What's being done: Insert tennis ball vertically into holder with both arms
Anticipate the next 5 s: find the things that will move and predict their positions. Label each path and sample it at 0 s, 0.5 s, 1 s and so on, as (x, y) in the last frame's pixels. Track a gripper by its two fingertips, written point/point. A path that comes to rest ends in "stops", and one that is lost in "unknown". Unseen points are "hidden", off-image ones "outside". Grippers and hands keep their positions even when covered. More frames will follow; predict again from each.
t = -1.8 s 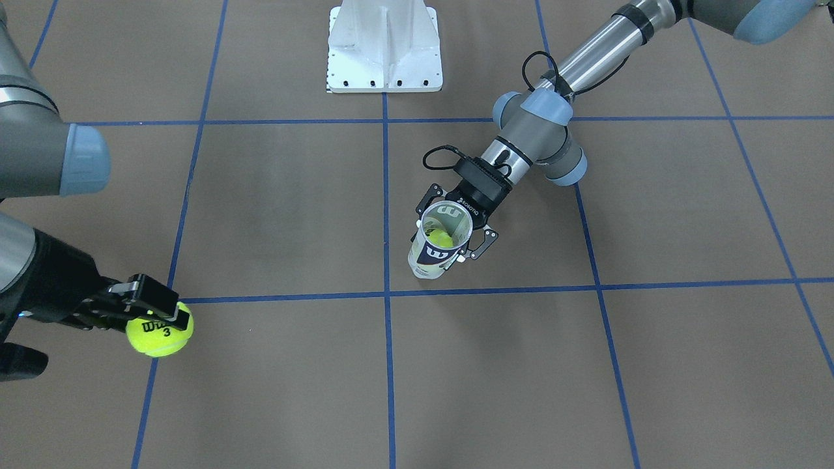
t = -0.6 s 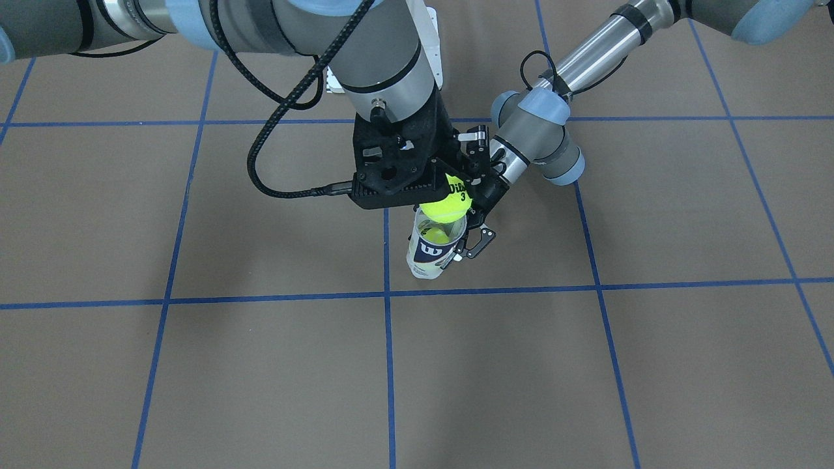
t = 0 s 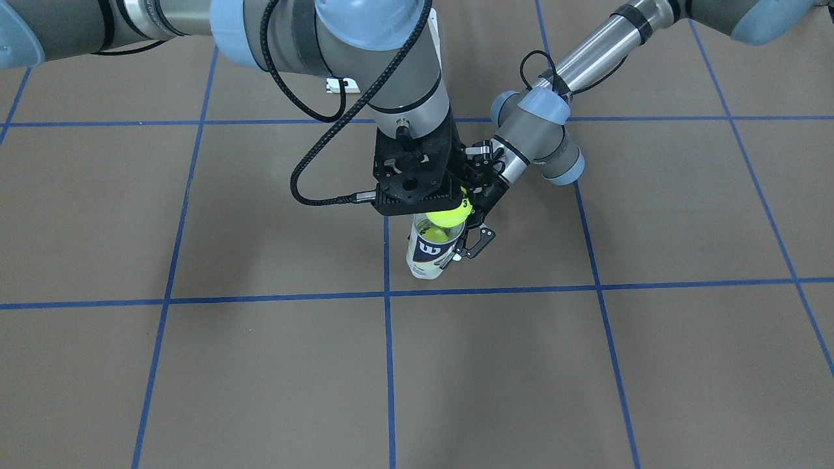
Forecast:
yellow tennis ball: (447, 205) (444, 211) (442, 218) (440, 222) (440, 223) (439, 227) (437, 233) stops
robot's right gripper: (469, 202)/(425, 206) (465, 205)/(423, 209) (471, 208)/(415, 211) (476, 205)/(415, 209) (450, 216)/(440, 216) (438, 220)/(438, 220) (446, 220)/(425, 222) (450, 216)/(385, 222) (441, 220)/(374, 225) (428, 223)/(360, 227) (420, 227)/(353, 231)

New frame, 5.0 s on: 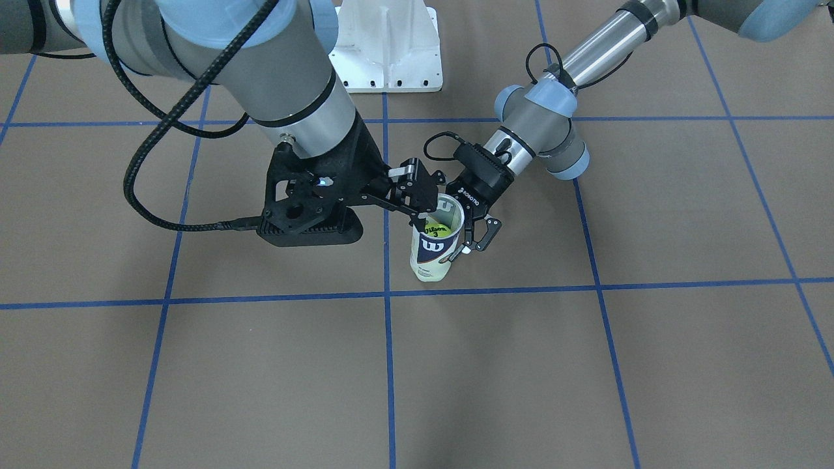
robot's left gripper: (448, 259)/(412, 226) (453, 258)/(417, 226) (462, 254)/(426, 222) (464, 246)/(430, 214) (470, 213)/(438, 181) (498, 170)/(469, 135) (545, 179)/(508, 147) (646, 215)/(597, 191) (749, 228)/(693, 214) outside/(802, 192) outside
robot's right gripper: (420, 227)/(353, 231) (418, 228)/(351, 232) (417, 229)/(350, 233) (411, 233)/(344, 237) (394, 231)/(327, 235) (309, 220)/(246, 227) (172, 230)/(112, 238) (61, 252)/outside outside outside outside

